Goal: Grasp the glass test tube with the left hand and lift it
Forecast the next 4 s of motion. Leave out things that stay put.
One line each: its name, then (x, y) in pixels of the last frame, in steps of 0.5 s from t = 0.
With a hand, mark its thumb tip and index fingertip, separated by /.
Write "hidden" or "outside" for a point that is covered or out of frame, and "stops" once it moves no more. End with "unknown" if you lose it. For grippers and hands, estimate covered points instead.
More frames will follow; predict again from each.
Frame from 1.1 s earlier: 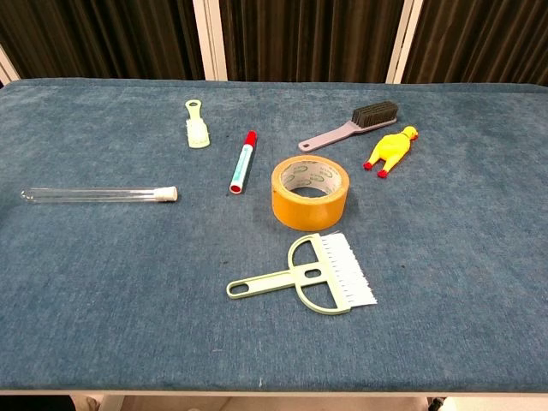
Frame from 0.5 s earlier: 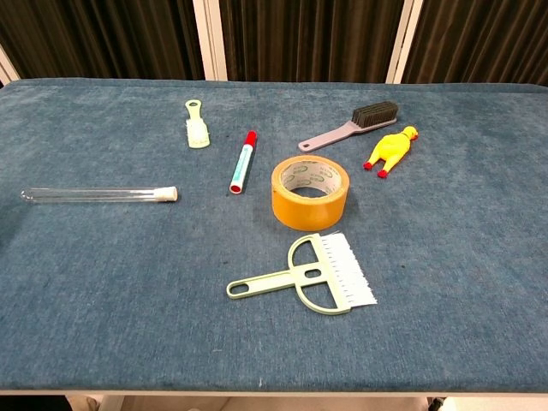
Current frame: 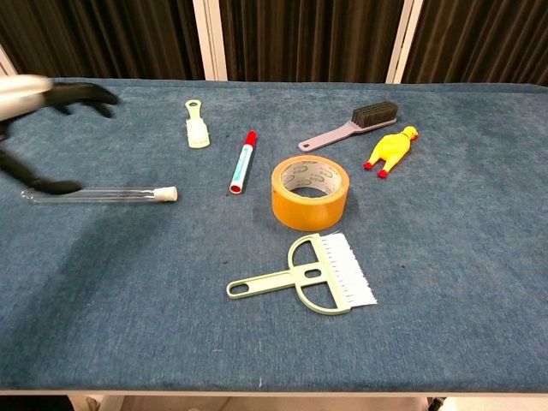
glass test tube with white stopper: (100, 195) (100, 195) (100, 195) (102, 191) (102, 189) (103, 187) (105, 180) (103, 144) (93, 74)
left robot hand: (80, 186)/(116, 102) (127, 182)/(136, 158) (128, 184)/(133, 163) (120, 195)/(122, 178) (115, 199)/(118, 186) (113, 197)/(118, 189) (113, 190)/(119, 181) (107, 150)/(116, 142) (94, 80)/(105, 69)

